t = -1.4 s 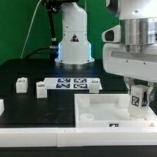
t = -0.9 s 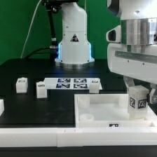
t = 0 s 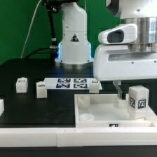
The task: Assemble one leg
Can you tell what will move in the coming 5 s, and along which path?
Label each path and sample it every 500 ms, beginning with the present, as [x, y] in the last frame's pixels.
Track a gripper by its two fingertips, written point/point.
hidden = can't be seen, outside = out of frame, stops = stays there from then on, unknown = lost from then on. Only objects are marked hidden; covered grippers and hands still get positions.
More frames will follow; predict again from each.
gripper: [126, 99]/[156, 98] [127, 100]/[149, 98] [130, 99]/[144, 100] [133, 98]/[143, 101] [136, 98]/[144, 101] [130, 97]/outside [127, 99]/[155, 97] [127, 99]/[149, 97] [131, 98]/[145, 99] [133, 97]/[143, 100] [134, 96]/[143, 101]

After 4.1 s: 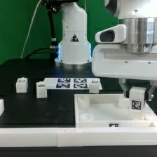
white table leg: [137, 104] [138, 104] [138, 104] [139, 104] [138, 104] [137, 104] [137, 104] [138, 104] [138, 104] [135, 104] [130, 104]
white square tabletop: [112, 110] [112, 110] [112, 110] [112, 110] [112, 110] [112, 110] [112, 110] [112, 110] [112, 110] [110, 110] [106, 109]
gripper: [132, 98]/[145, 99] [134, 97]/[142, 100] [131, 95]/[147, 102] [124, 97]/[154, 100] [122, 99]/[151, 98] [130, 98]/[144, 99] [133, 97]/[142, 100] [138, 97]/[141, 101] [130, 95]/[150, 102] [125, 97]/[154, 100] [122, 99]/[151, 99]

